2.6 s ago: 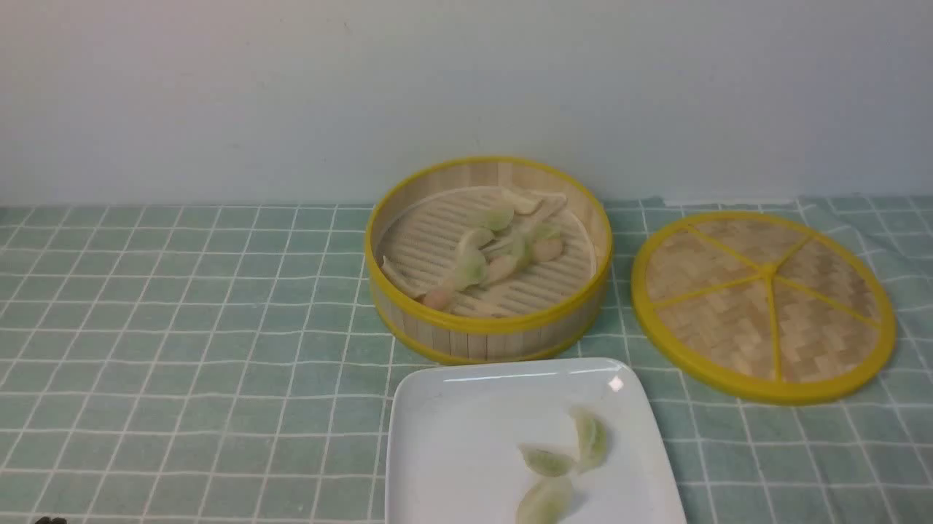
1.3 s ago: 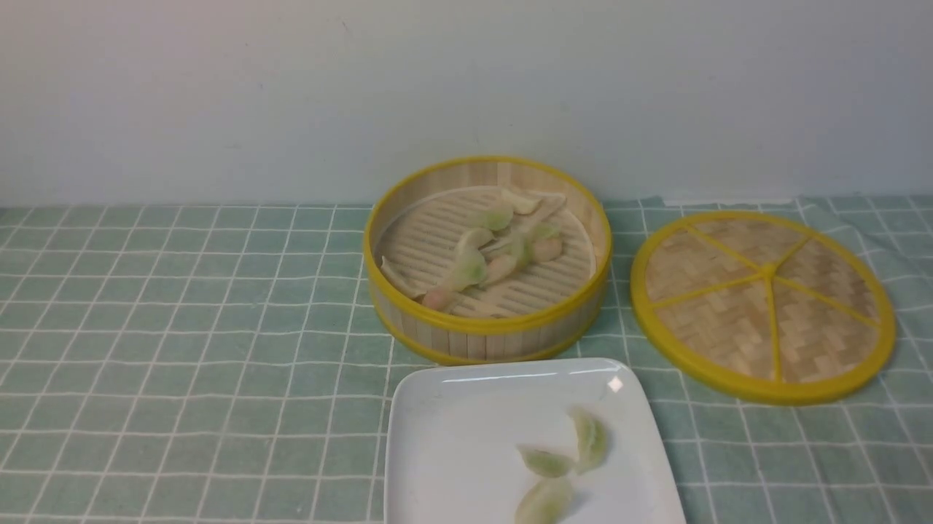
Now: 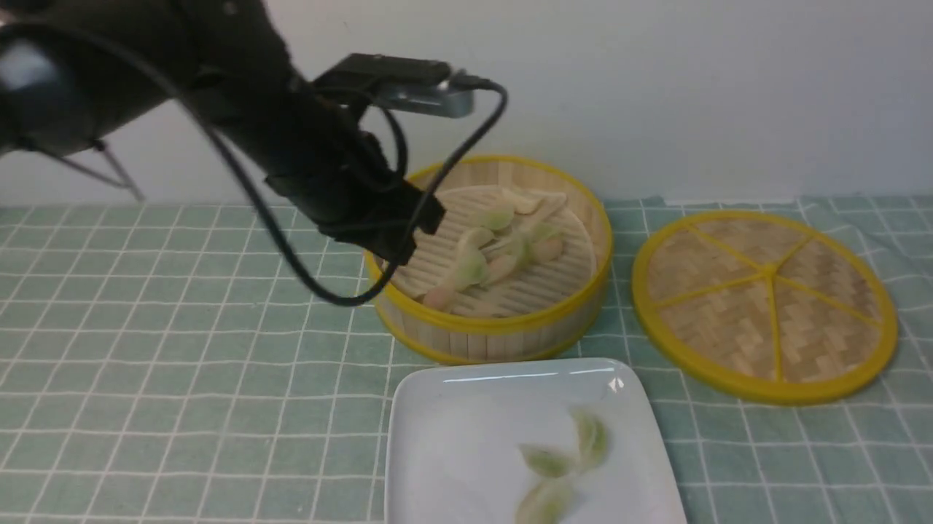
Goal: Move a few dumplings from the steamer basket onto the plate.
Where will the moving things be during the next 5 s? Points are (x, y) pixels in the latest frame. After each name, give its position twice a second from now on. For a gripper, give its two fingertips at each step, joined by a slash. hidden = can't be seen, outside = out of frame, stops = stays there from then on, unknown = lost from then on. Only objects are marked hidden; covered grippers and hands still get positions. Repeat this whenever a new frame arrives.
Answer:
green dumpling: (466, 271) (466, 271) hidden (410, 213) (441, 342) (463, 465) (449, 456) stops
robot's left gripper: (405, 255)/(405, 255) (452, 246)/(481, 258) (456, 270)/(474, 277) (429, 173)/(450, 182) (450, 420)/(469, 437) (488, 413)/(526, 445) (448, 207)/(449, 207) (440, 271)/(476, 290) (440, 296)/(474, 314) (454, 233)/(469, 241) (447, 340)/(463, 350)

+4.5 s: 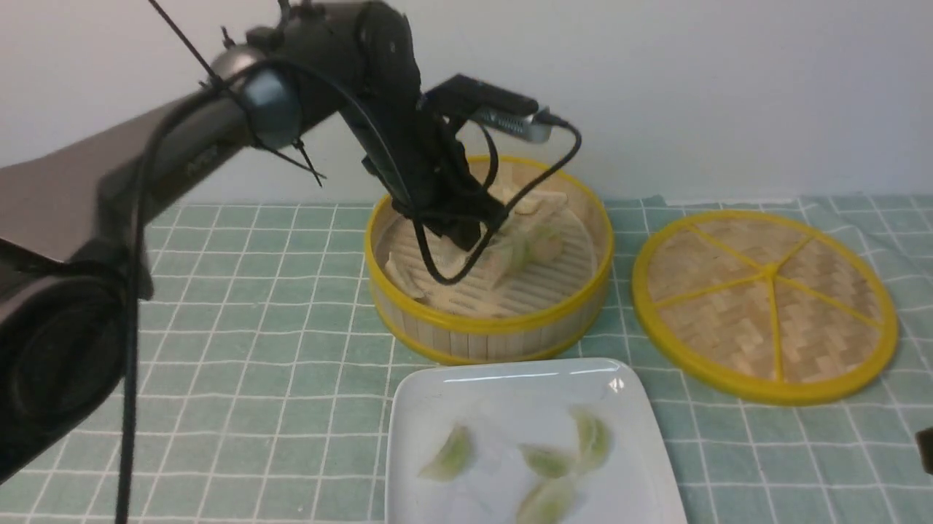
pink dumpling: (499, 268) hidden hidden (499, 268) (499, 268) (499, 268) (505, 275) (511, 282) (518, 290) stops
green dumpling: (520, 252) (520, 252) (520, 252) (520, 252) (520, 253) (520, 255) (532, 227) (544, 199) (555, 172) (531, 277) (545, 293)
robot's left gripper: (454, 233)/(469, 241) (447, 340)/(463, 350) (512, 425)/(542, 453) (464, 354)/(468, 357) (272, 363)/(272, 363) (151, 369)/(151, 369) (115, 364)/(115, 364) (115, 365)/(115, 365) (122, 381)/(122, 381) (131, 384)/(131, 384) (130, 385)/(130, 385)
robot's right gripper: outside outside outside (812, 236)/(812, 235) (562, 193)/(580, 183) (493, 231)/(525, 215) (505, 246)/(518, 240) (517, 183)/(531, 177) (531, 164)/(546, 158) (490, 277)/(507, 271) (488, 278)/(519, 265)

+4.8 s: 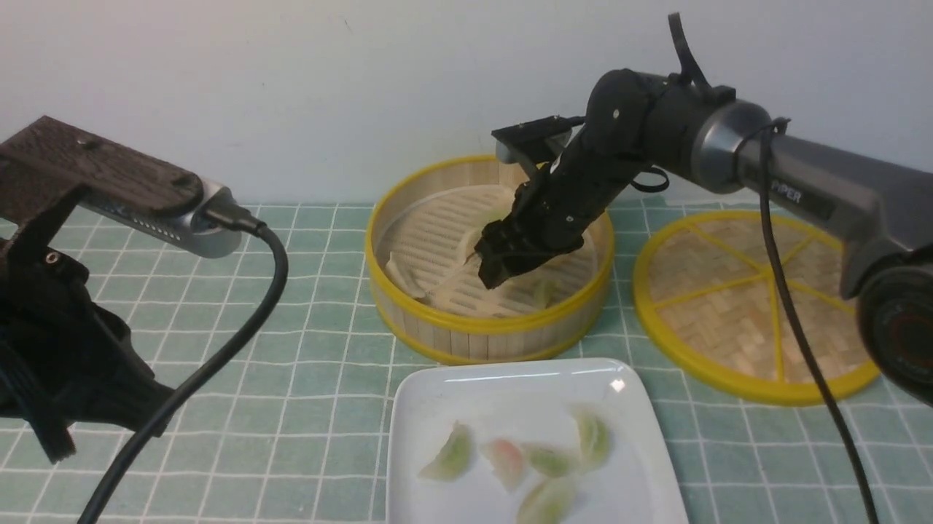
pink dumpling: (518, 290) hidden hidden hidden (566, 405) (537, 422) stops
robot's left gripper: (130, 384)/(130, 384) (130, 384)/(130, 384) (130, 384)/(130, 384) (131, 385)/(131, 385) (168, 391)/(168, 391) (188, 380)/(188, 380) (221, 312)/(221, 312) (233, 294)/(233, 294) outside outside outside
robot's right gripper: (485, 280)/(518, 267) (506, 275)/(532, 258) (525, 257)/(540, 247) (557, 205)/(576, 198) (544, 392)/(566, 381) (562, 383)/(594, 367) outside outside stops

